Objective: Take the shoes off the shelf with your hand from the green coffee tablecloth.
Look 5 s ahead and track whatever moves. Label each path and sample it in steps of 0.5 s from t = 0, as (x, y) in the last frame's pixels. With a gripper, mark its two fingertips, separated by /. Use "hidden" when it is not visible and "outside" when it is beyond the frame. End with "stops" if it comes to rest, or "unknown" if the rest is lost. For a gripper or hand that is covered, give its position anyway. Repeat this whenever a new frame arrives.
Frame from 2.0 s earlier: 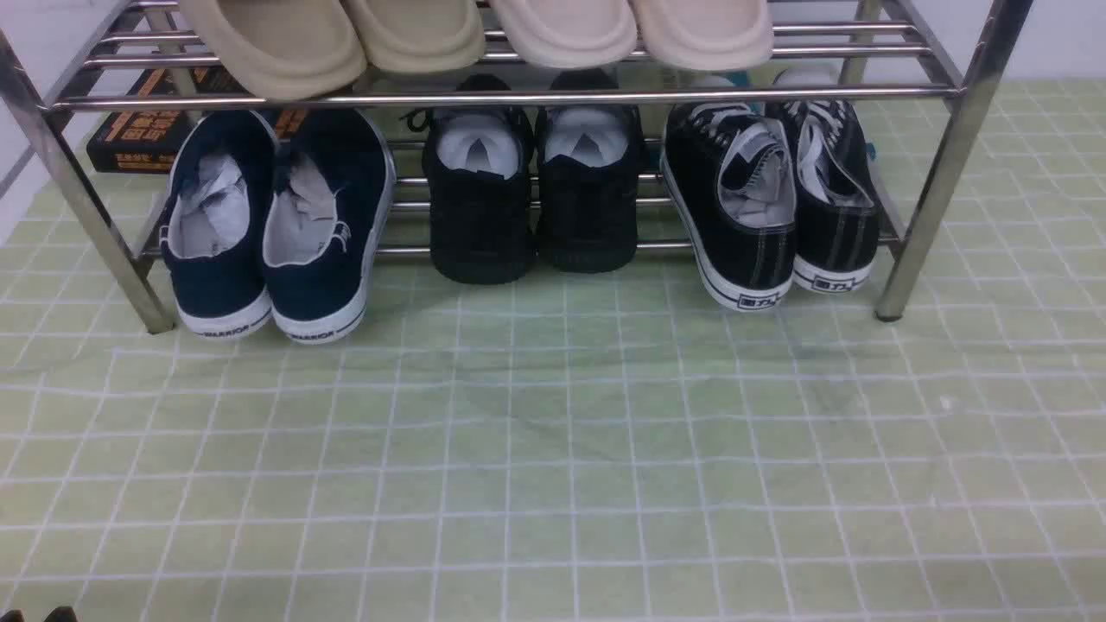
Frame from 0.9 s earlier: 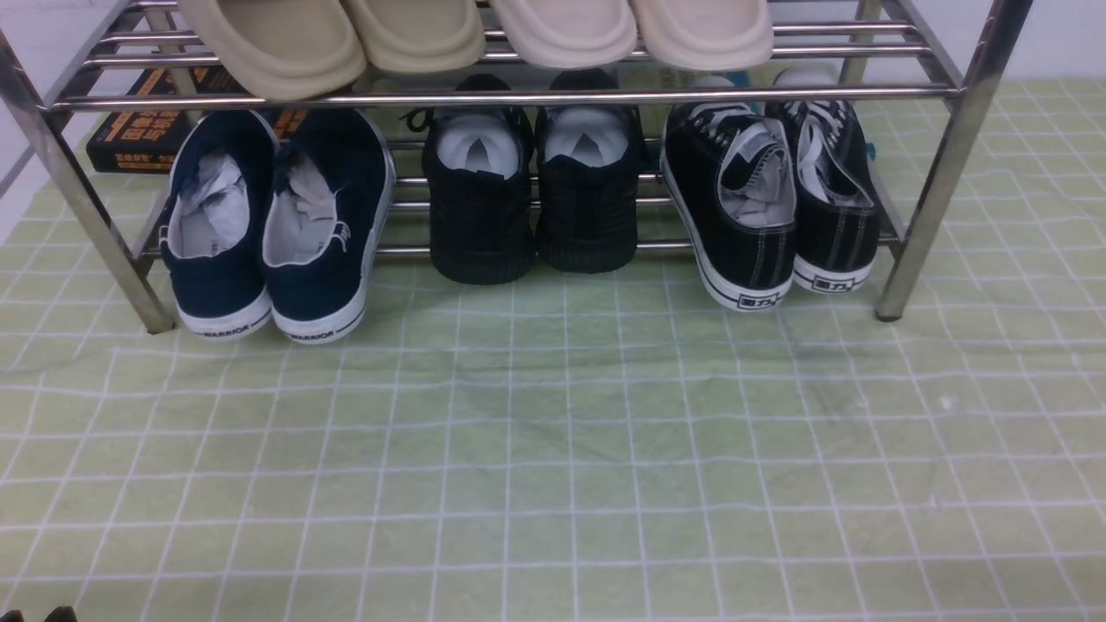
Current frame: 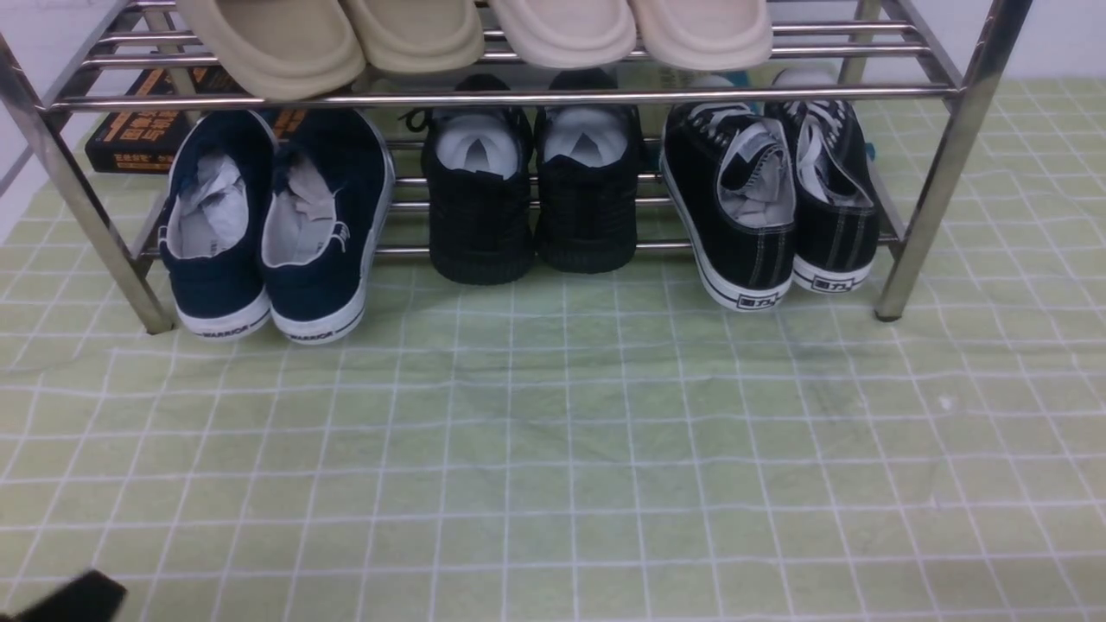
navy slip-on shoe: (219, 225) (219, 225) (219, 225) (219, 225) (192, 282) (158, 354) (124, 426) (106, 448) (139, 470) (151, 479) (149, 479)
robot's left gripper: (98, 598)/(99, 595) outside/(15, 380) (91, 230)/(154, 206) (122, 250)/(181, 231) (178, 255)/(188, 252) (8, 250)/(16, 247) (40, 448)/(48, 446) (42, 460)/(50, 458) (53, 489)/(79, 482) outside/(31, 409) (198, 267)/(201, 266)

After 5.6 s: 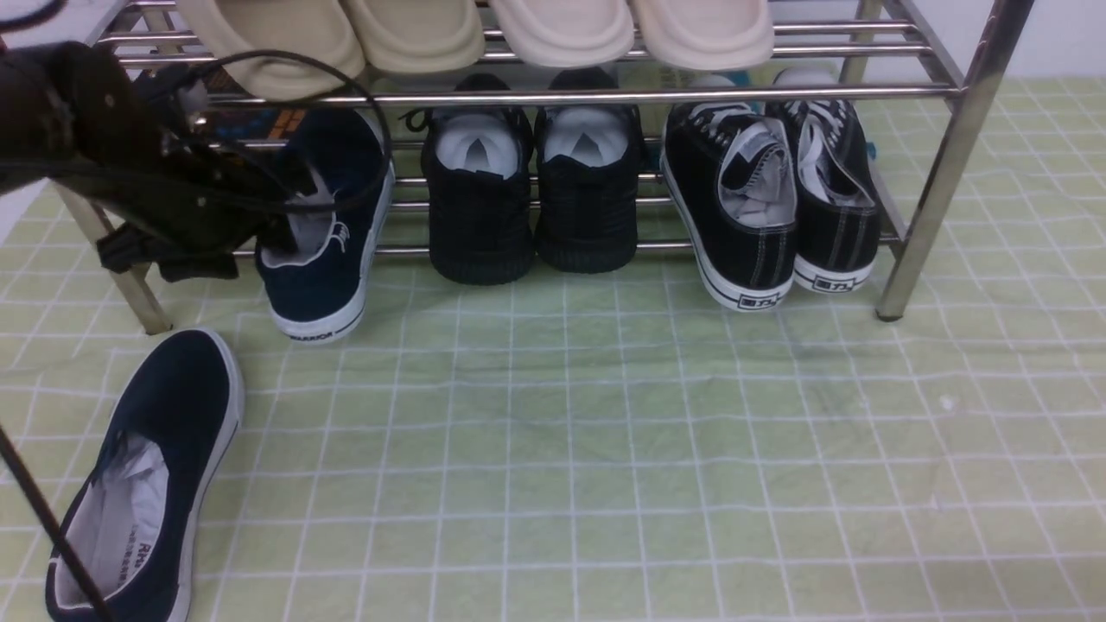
navy slip-on shoe: (325, 225) (308, 240) (273, 347) (257, 416) (262, 432) (260, 447) (262, 453) (264, 460) (264, 460) (268, 466) (304, 477)
robot's left gripper: (238, 263)/(291, 242) (267, 280)/(269, 279) (177, 331)/(180, 330) (196, 438)/(199, 436) (201, 461)/(207, 459) (164, 456)/(226, 435) (189, 449)/(215, 441) (259, 454)/(287, 449) (282, 467)/(336, 457) (318, 474)/(323, 473) (346, 479)/(351, 478)

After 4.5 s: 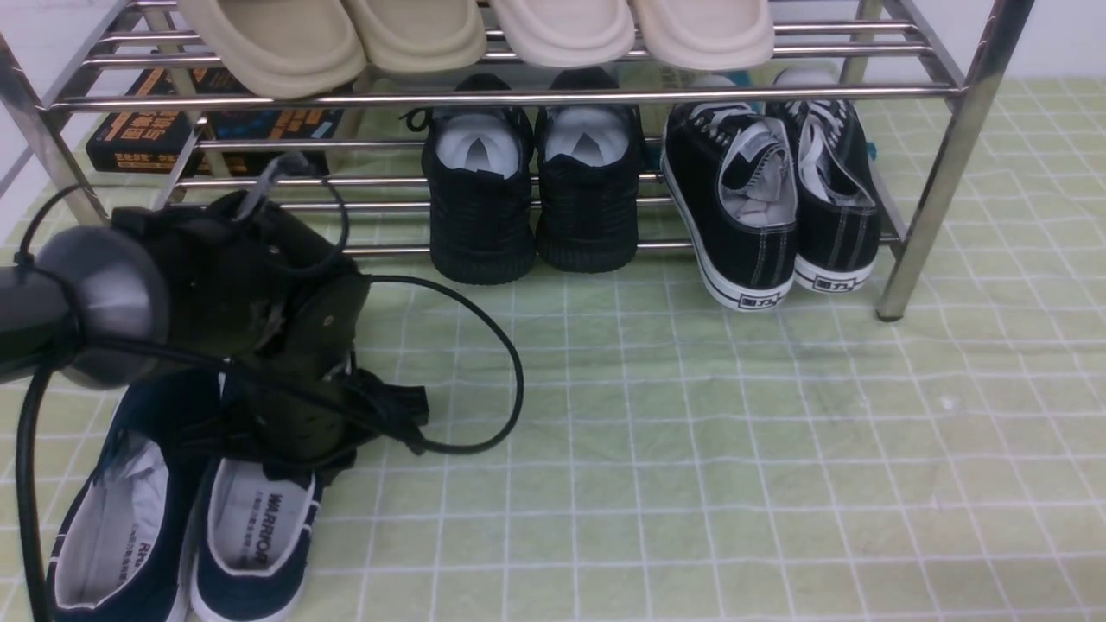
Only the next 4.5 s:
navy slip-on shoe: (268, 466) (304, 477) (271, 482) stops
robot's left gripper: (318, 474)/(323, 473) (346, 479)/(351, 478) (283, 493)/(302, 492) (205, 408)/(249, 406) (160, 490)/(161, 490) (186, 618)/(187, 618) (127, 603)/(130, 603) outside stops

